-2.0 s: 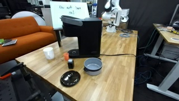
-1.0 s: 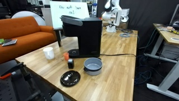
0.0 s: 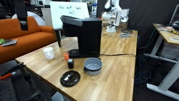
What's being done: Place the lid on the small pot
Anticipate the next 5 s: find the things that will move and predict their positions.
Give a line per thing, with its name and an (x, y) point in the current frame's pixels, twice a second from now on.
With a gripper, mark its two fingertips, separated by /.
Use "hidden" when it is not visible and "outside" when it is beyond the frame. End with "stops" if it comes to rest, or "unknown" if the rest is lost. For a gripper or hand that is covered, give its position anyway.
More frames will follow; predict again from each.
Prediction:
black robot gripper: (25, 30)/(25, 26) (26, 31)/(27, 26) (29, 34)/(30, 28) (36, 45)/(37, 38) (38, 47)/(39, 39) (42, 50)/(43, 42) (49, 61)/(51, 52) (51, 69)/(54, 60) (52, 69)/(55, 60) (59, 69)/(60, 60) (62, 73)/(63, 63)

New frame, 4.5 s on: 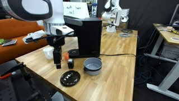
black robot gripper: (59, 68)/(60, 59) (62, 72)/(63, 63) (64, 75)/(65, 66) (64, 78)/(66, 69) (66, 80)/(68, 71) (67, 80)/(69, 71) (68, 80)/(70, 71) (69, 79)/(71, 71) (68, 80)/(71, 72) (68, 80)/(70, 75) (69, 78)/(70, 75)

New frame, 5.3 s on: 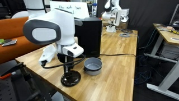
black pot lid: (71, 78) (70, 78) (70, 76) (74, 70) (81, 62) (89, 55) (91, 54) (92, 56) (92, 59) (91, 61) (91, 64)
black robot gripper: (69, 77)/(70, 75) (69, 77)/(69, 75) (69, 75)/(70, 73) (72, 69)/(73, 67) (80, 61)/(80, 59) (88, 54)/(87, 52) (90, 53)/(89, 51) (91, 55)/(90, 54) (91, 57)/(89, 55) (92, 59)/(89, 56) (92, 61)/(88, 56)

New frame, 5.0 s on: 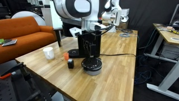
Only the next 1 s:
black robot gripper: (92, 61)/(88, 56) (74, 64)/(74, 57) (56, 67)/(60, 58)

